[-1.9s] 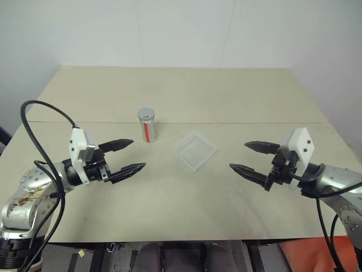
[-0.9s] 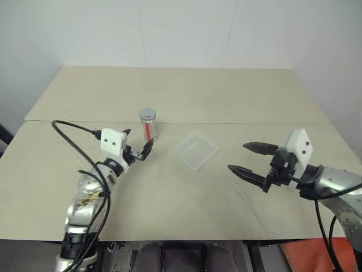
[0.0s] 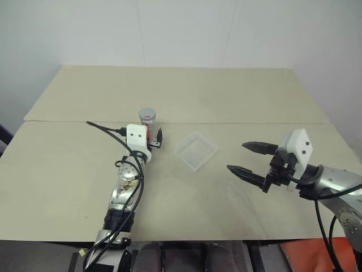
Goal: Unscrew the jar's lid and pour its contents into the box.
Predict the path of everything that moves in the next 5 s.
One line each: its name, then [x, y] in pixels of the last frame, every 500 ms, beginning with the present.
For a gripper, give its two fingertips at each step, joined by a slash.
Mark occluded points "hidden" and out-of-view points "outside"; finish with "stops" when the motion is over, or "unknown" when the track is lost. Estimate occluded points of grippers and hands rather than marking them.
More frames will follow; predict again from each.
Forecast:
silver jar with red stripe: [149, 128] [149, 128] [153, 126] [152, 122] [160, 133] [169, 147] [169, 147] [167, 148] [170, 159] [162, 156] [160, 150]
grey lid with red arrow: [147, 114] [147, 114] [152, 113] [149, 106] [157, 117] [168, 131] [168, 132] [166, 133] [169, 143] [160, 139] [158, 134]
left gripper: [135, 126]/[161, 128] [138, 123]/[163, 124] [145, 121]/[158, 121] [147, 113]/[158, 118] [158, 123]/[165, 132] [168, 136]/[172, 149] [168, 136]/[172, 149] [166, 137]/[170, 150] [168, 146]/[172, 163] [161, 143]/[164, 158] [158, 139]/[163, 153]
right gripper: [242, 145]/[227, 166] [241, 143]/[226, 165] [241, 143]/[226, 165] [230, 135]/[215, 158] [199, 120]/[184, 144] [168, 111]/[153, 135] [165, 115]/[151, 135] [160, 118]/[149, 136] [157, 129]/[158, 152] [161, 118]/[159, 147] [155, 108]/[143, 138]

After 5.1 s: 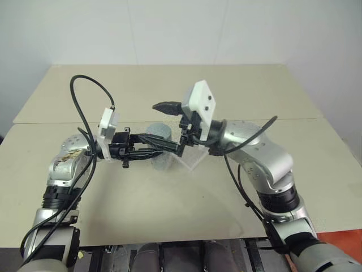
silver jar with red stripe: [161, 150] [160, 149] [160, 151] [159, 159] [158, 163] [149, 158] [155, 146] [157, 143] [157, 143] [155, 141] [152, 140]
grey lid with red arrow: [158, 133] [158, 133] [159, 135] [158, 141] [158, 146] [147, 141] [153, 129] [155, 127] [155, 126] [152, 125] [150, 124]
left gripper: [158, 138]/[163, 152] [158, 138]/[163, 151] [159, 140]/[163, 153] [158, 146]/[162, 162] [157, 149]/[161, 168] [148, 144]/[152, 162] [153, 135]/[158, 149] [155, 133]/[161, 145] [155, 132]/[160, 144] [154, 132]/[159, 144] [151, 130]/[157, 143]
right gripper: [152, 107]/[138, 136] [149, 115]/[138, 136] [147, 118]/[139, 138] [139, 126]/[143, 151] [134, 133]/[146, 158] [154, 117]/[161, 149] [155, 106]/[147, 137] [154, 103]/[140, 130] [155, 107]/[141, 132] [163, 107]/[149, 132] [177, 103]/[161, 126]

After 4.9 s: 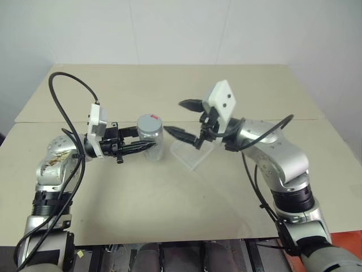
right gripper: [179, 103]/[163, 126] [169, 102]/[154, 127] [159, 102]/[144, 127] [157, 102]/[142, 127] [162, 105]/[147, 130] [179, 101]/[163, 123] [184, 106]/[170, 129] [166, 105]/[152, 131] [154, 107]/[140, 133] [153, 109]/[139, 135] [151, 112]/[141, 131]

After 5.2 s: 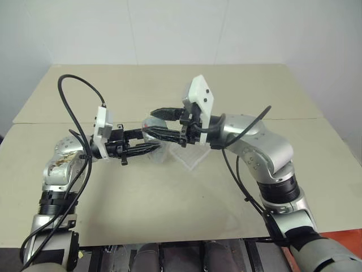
silver jar with red stripe: [156, 142] [156, 142] [156, 141] [156, 141] [156, 142] [157, 148] [157, 153] [157, 155] [156, 155] [155, 154] [154, 152]
grey lid with red arrow: [154, 126] [154, 126] [154, 125] [154, 125] [154, 125] [155, 131] [155, 137] [155, 139] [154, 138] [153, 137] [152, 135]
left gripper: [155, 133]/[161, 145] [155, 133]/[161, 145] [155, 132]/[161, 144] [155, 132]/[161, 144] [155, 132]/[161, 145] [156, 137]/[161, 151] [156, 142]/[161, 157] [156, 144]/[161, 159] [155, 144]/[160, 159] [154, 143]/[159, 158] [153, 140]/[157, 155]
right gripper: [150, 113]/[141, 129] [147, 118]/[145, 121] [150, 115]/[144, 125] [151, 114]/[143, 128] [151, 114]/[142, 132] [151, 119]/[144, 139] [150, 124]/[146, 146] [151, 124]/[147, 147] [153, 120]/[148, 146] [155, 117]/[149, 146] [159, 117]/[154, 147]

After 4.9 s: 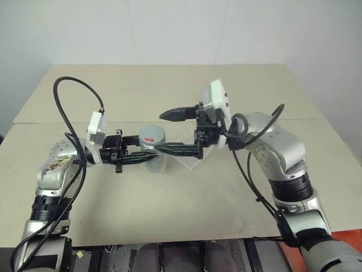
silver jar with red stripe: [154, 152] [154, 150] [154, 149] [154, 149] [155, 148] [155, 143] [156, 138] [162, 125] [180, 104] [194, 114] [187, 117]
grey lid with red arrow: [152, 135] [152, 133] [152, 133] [152, 133] [159, 133] [190, 137] [222, 141] [235, 143] stops
left gripper: [153, 140]/[157, 155] [153, 138]/[157, 152] [153, 138]/[158, 153] [153, 138]/[158, 153] [153, 137]/[159, 152] [154, 134]/[160, 147] [155, 130]/[162, 142] [159, 117]/[167, 129] [183, 98]/[184, 108] [199, 116]/[202, 118] [189, 116]/[195, 119]
right gripper: [159, 117]/[154, 147] [159, 117]/[154, 147] [154, 118]/[149, 145] [149, 119]/[144, 143] [153, 121]/[147, 141] [186, 124]/[178, 140] [220, 127]/[209, 138] [236, 125]/[219, 138] [236, 129]/[225, 149] [234, 130]/[224, 150] [232, 129]/[222, 149]

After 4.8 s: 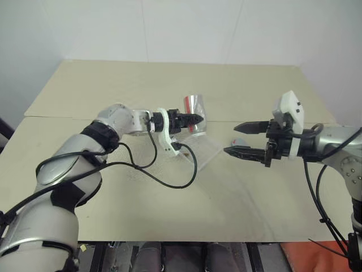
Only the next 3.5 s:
silver jar with red stripe: [196, 115] [174, 119] [153, 123] [154, 131] stops
left gripper: [200, 117]/[204, 119] [173, 116]/[181, 120] [146, 115]/[159, 121] [144, 127]/[160, 135] [142, 133]/[160, 144] [133, 137]/[147, 155] [127, 138]/[133, 163] [122, 140]/[122, 170]
right gripper: [233, 129]/[223, 150] [230, 128]/[220, 148] [227, 127]/[216, 146] [226, 129]/[215, 149] [224, 131]/[214, 152] [225, 135]/[215, 156] [230, 138]/[220, 160] [233, 141]/[223, 163]

